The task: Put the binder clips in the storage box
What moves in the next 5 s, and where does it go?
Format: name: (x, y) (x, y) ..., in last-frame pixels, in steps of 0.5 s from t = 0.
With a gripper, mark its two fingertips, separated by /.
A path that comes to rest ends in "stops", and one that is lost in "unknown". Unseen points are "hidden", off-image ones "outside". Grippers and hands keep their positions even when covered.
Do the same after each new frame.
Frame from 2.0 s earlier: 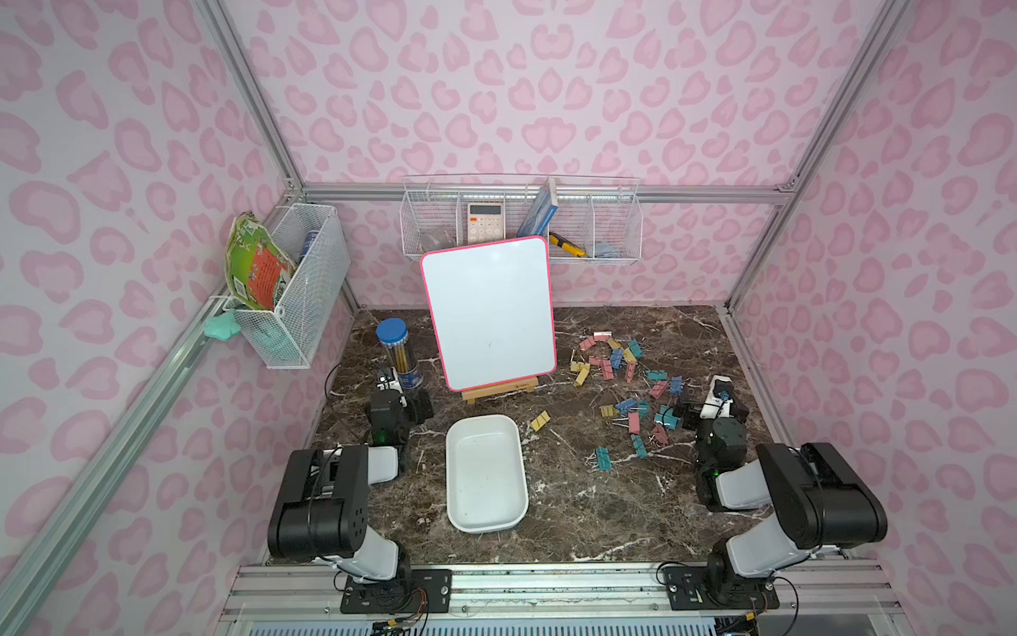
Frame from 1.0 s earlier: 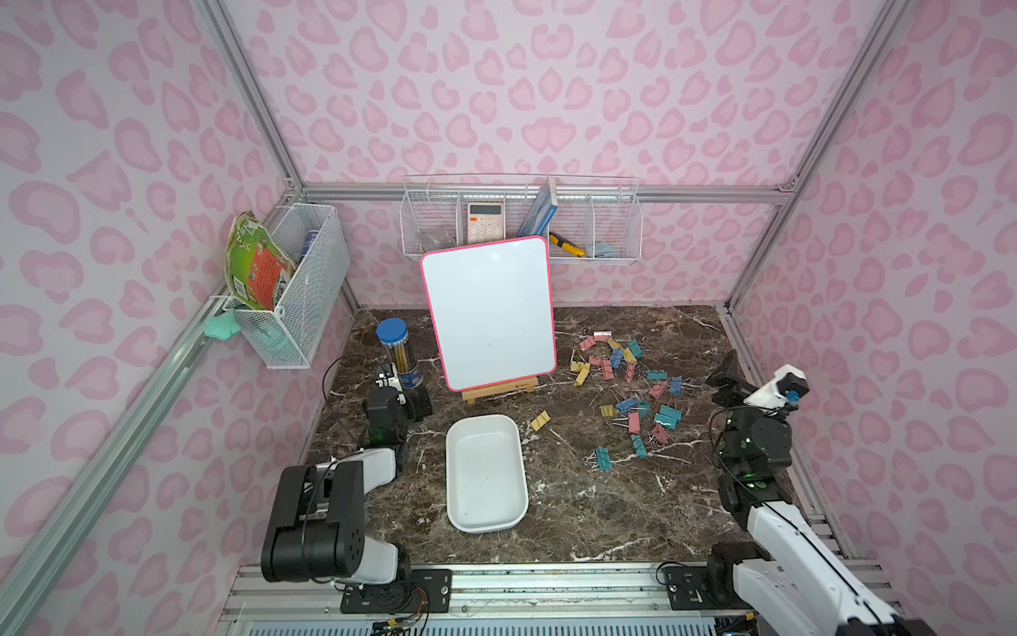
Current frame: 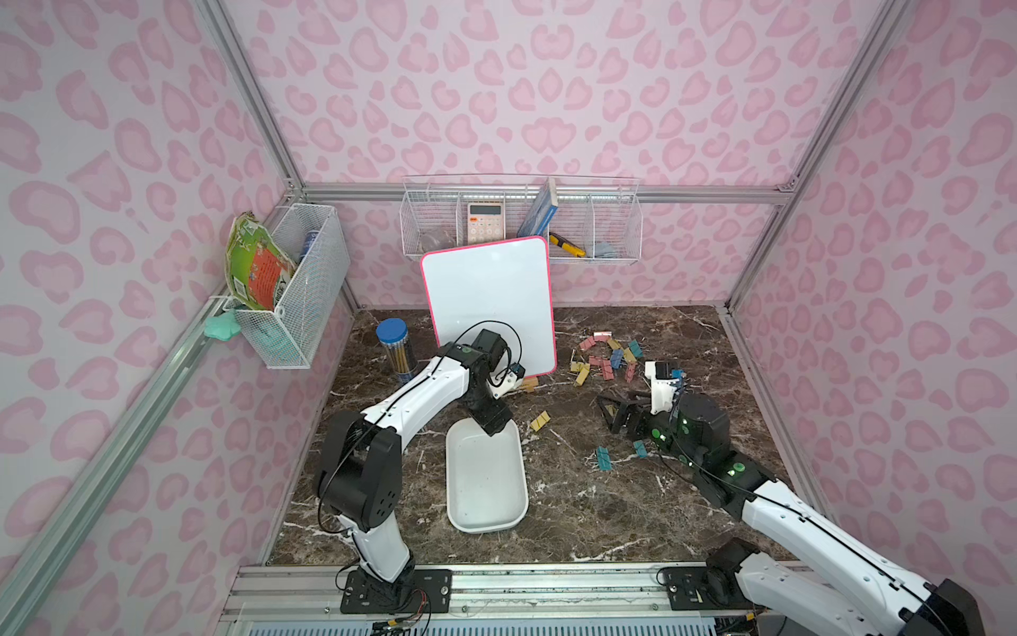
white storage box: (486, 472) (486, 472) (537, 478) (555, 507) stops
teal binder clip: (602, 458) (602, 458) (602, 458) (602, 458) (602, 458) (602, 458) (602, 458) hidden (569, 483) (536, 484) (517, 490)
robot's left gripper: (478, 406)/(501, 430) (484, 416)/(495, 427) (496, 440)/(499, 442) (500, 491)/(504, 492) (495, 477)/(508, 477) (445, 441)/(491, 436) (443, 439)/(489, 434) (455, 436)/(500, 432) (452, 433)/(497, 429) (453, 427)/(497, 424) (458, 426)/(502, 423)
robot's right gripper: (597, 398)/(627, 394) (604, 400)/(634, 397) (600, 402)/(630, 401) (589, 404)/(622, 406) (595, 421)/(624, 422) (577, 443)/(603, 440) (589, 452)/(600, 450) (600, 433)/(601, 433) (576, 477)/(577, 477) (540, 474)/(541, 475) (518, 476)/(525, 482)

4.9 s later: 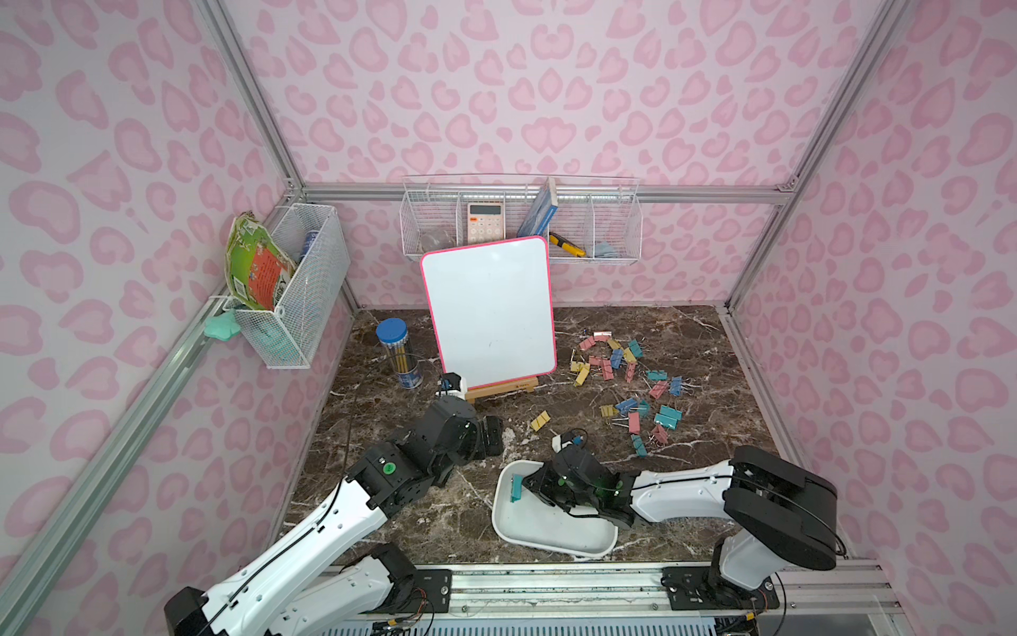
yellow binder clip: (539, 421) (539, 421) (539, 421) (540, 422) (540, 429) (541, 457) (530, 476) (515, 494) (511, 502) stops
robot's left gripper: (457, 426)/(501, 423) (452, 419)/(497, 416) (451, 407)/(495, 404) (447, 409)/(492, 405) (448, 410)/(492, 406) (447, 411)/(491, 405) (444, 409)/(488, 400) (447, 414)/(486, 407) (524, 385)/(540, 383) (601, 388)/(619, 405) (601, 392)/(616, 415)
robot's right gripper: (523, 481)/(524, 483) (543, 430)/(558, 442) (542, 385)/(562, 393) (528, 395)/(543, 397) (540, 406)/(545, 407) (559, 408)/(560, 408) (527, 454)/(528, 454) (521, 464)/(531, 471) (619, 382)/(634, 393) (674, 390)/(692, 400) (672, 397)/(689, 408)

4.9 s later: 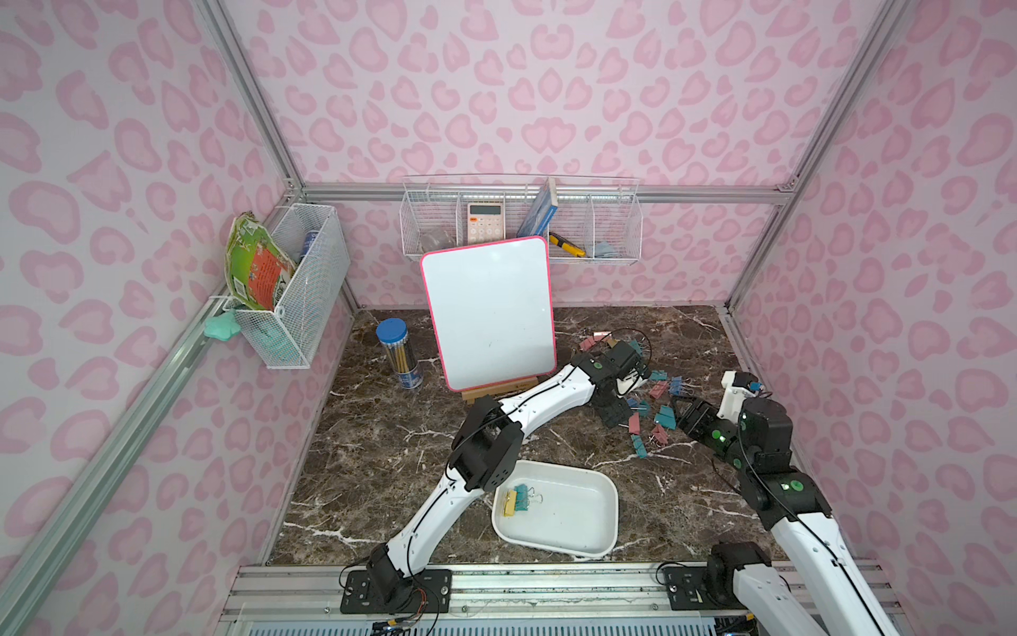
yellow binder clip: hidden hidden (599, 409) (597, 407) (595, 405) (570, 441) (528, 508) (519, 524) stops
robot's left gripper: (601, 390)/(619, 418) (608, 394)/(616, 404) (605, 393)/(617, 403) (604, 401)/(609, 405) (606, 389)/(612, 393) (575, 432)/(582, 435) (538, 509)/(545, 512) (519, 512)/(535, 520) (511, 439)/(535, 448) (505, 422)/(545, 428) (504, 423)/(544, 428)
robot's right gripper: (672, 397)/(689, 408) (672, 397)/(689, 407) (669, 393)/(687, 404) (669, 393)/(686, 404) (668, 391)/(686, 403) (653, 390)/(675, 402) (650, 392)/(672, 401) (655, 392)/(678, 403) (643, 412)/(668, 420) (642, 425)/(656, 430) (638, 431)/(639, 431)

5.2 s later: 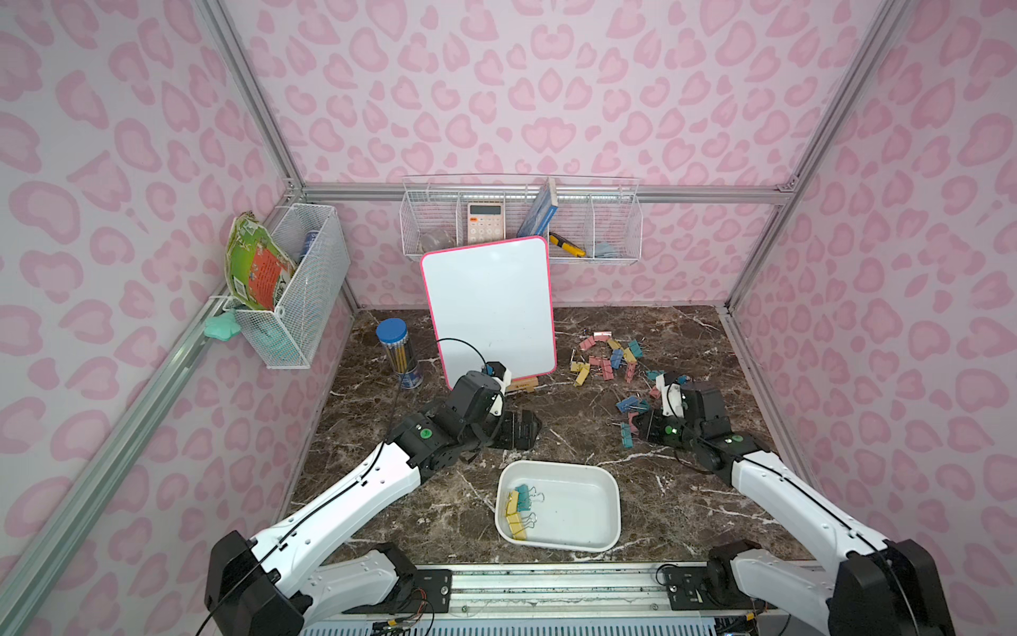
teal binder clip: (626, 436) (569, 469) (531, 475) (520, 485) stops
pink binder clip: hidden hidden (663, 437) (663, 437) (663, 437) (663, 437) (662, 439) (659, 440) (656, 436) (634, 446) (600, 466)
robot's left gripper: (500, 421)/(540, 425) (475, 417)/(517, 414) (461, 417)/(504, 409) (461, 418)/(504, 410) (475, 418)/(516, 414) (480, 417)/(521, 414) (481, 418)/(521, 415) (481, 418)/(522, 415) (481, 418)/(521, 415) (480, 418)/(521, 415) (468, 413)/(510, 407)
robot's right gripper: (632, 420)/(633, 420) (576, 451)/(577, 451) (533, 456)/(533, 456) (520, 463)/(530, 462) (637, 390)/(650, 397) (650, 412)/(666, 419) (649, 413)/(655, 415) (644, 416)/(661, 423) (649, 419)/(654, 421) (656, 410)/(657, 410) (578, 447)/(579, 447)

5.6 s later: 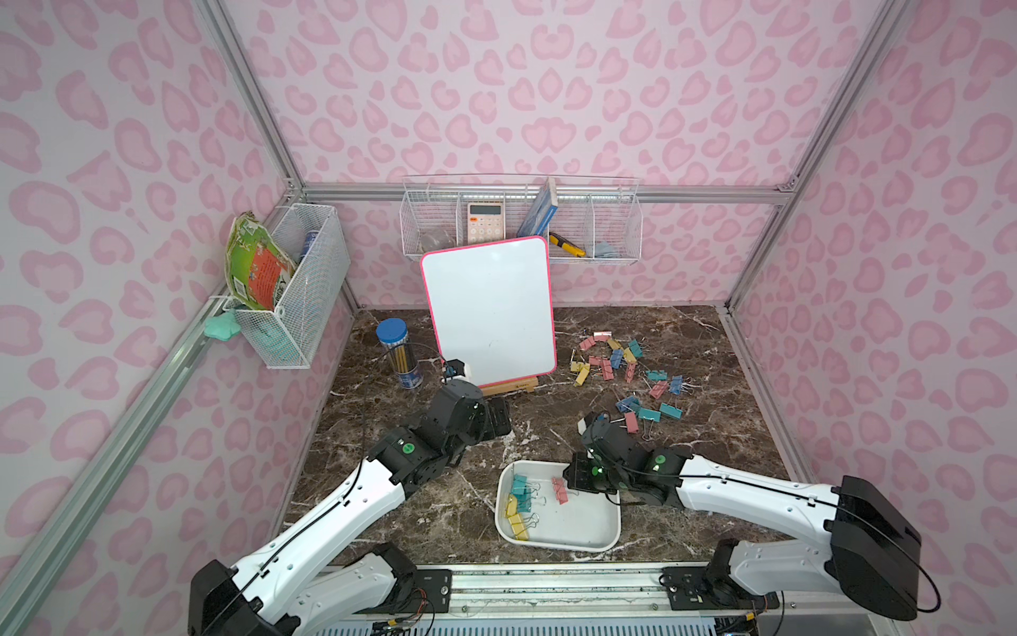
teal binder clip: (637, 409) hidden hidden (637, 409) (639, 409) (643, 411) (616, 418) (554, 496) (544, 512) stops
robot's left gripper: (466, 412)/(508, 405) (466, 412)/(508, 405) (466, 412)/(508, 406) (471, 413)/(513, 408) (473, 415)/(514, 410) (479, 415)/(520, 412) (497, 408)/(536, 410) stops
robot's right gripper: (563, 474)/(564, 474) (547, 463)/(558, 465) (641, 382)/(656, 388) (632, 390)/(653, 405) (630, 398)/(643, 410) (640, 396)/(644, 400) (615, 401)/(622, 404) (556, 500)/(562, 498) (547, 507)/(554, 505) (552, 475)/(569, 470) (672, 392)/(688, 403)

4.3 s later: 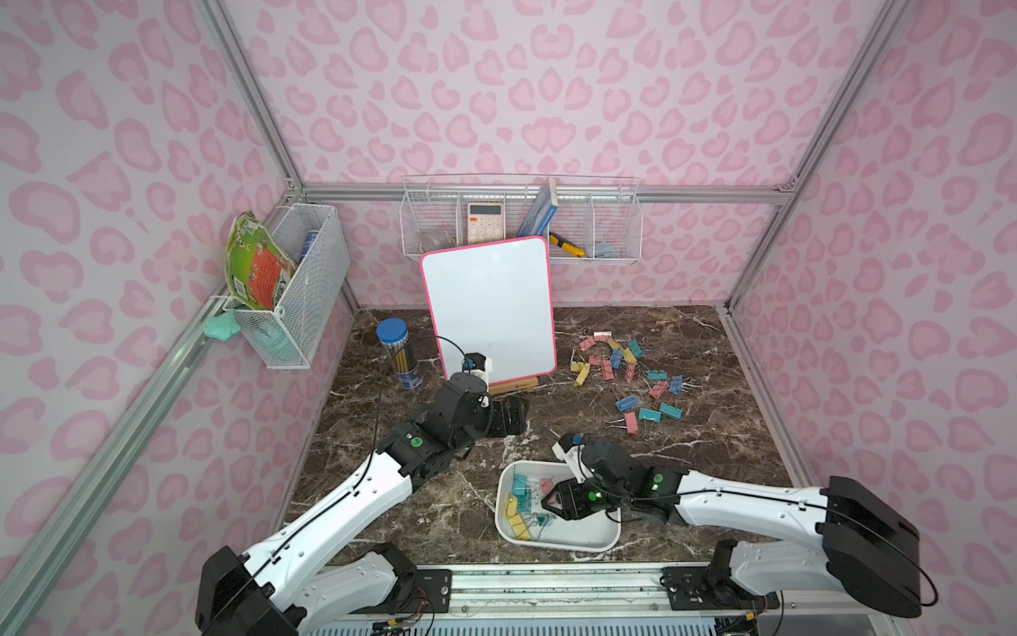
pink binder clip: (631, 421) (631, 421) (631, 421) (631, 421) hidden hidden hidden (570, 499) (556, 517) stops
robot's right gripper: (542, 504)/(556, 500) (650, 390)/(668, 399) (636, 400)/(652, 405) (624, 411)/(640, 412) (622, 422)/(637, 422) (626, 424)/(635, 424) (616, 404)/(625, 404) (561, 500)/(568, 498) (546, 512)/(559, 510) (566, 444)/(584, 442) (656, 403)/(679, 413)

